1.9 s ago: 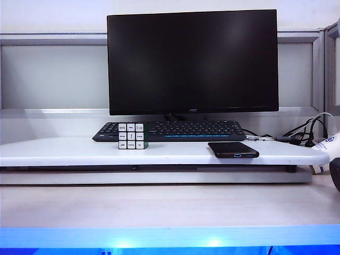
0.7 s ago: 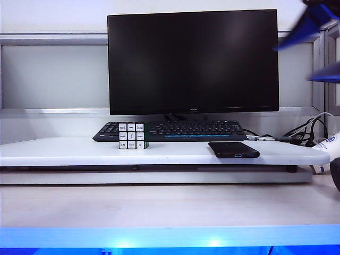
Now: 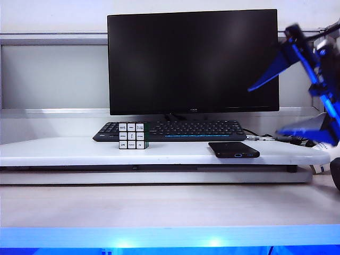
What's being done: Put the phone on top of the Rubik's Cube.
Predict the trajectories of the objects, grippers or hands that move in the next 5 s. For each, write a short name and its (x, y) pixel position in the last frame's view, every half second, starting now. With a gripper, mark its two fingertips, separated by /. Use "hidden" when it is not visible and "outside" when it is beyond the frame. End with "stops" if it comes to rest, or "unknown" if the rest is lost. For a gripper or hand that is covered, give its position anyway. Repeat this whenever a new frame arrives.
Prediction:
black smartphone: (233, 150) (233, 150) (233, 150) (233, 150) (233, 150) (231, 144) (230, 139) (216, 121) (197, 100) (173, 95) (153, 98)
robot's right gripper: (251, 86)/(277, 128) (247, 106)/(270, 150) (242, 131)/(263, 175) (241, 133)/(255, 164) (246, 148)/(254, 165) (245, 144)/(247, 148) (241, 136)/(242, 141) (226, 116)/(227, 120) (209, 98)/(210, 102) (186, 87)/(187, 91) (161, 96)/(162, 100)

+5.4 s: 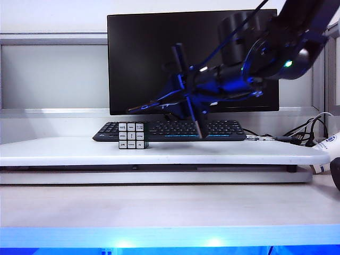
black smartphone: (146, 107) (137, 111) (132, 114) (133, 116) (134, 117) (135, 118) (136, 121) stops
robot's right gripper: (155, 102)/(157, 106) (143, 102)/(144, 106) (141, 112)/(142, 116) (143, 113)/(144, 116) (143, 112)/(145, 118) (141, 105)/(147, 124) (138, 97)/(148, 128) (142, 102)/(154, 136) (167, 103)/(178, 136) (185, 100)/(195, 121) (207, 79)/(221, 88)

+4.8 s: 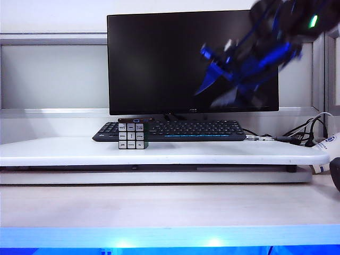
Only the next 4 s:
robot's right gripper: (196, 95)/(210, 108) (231, 67)/(238, 70) (272, 75)/(273, 75) (299, 84)/(301, 84) (320, 113)/(322, 114) outside outside outside outside

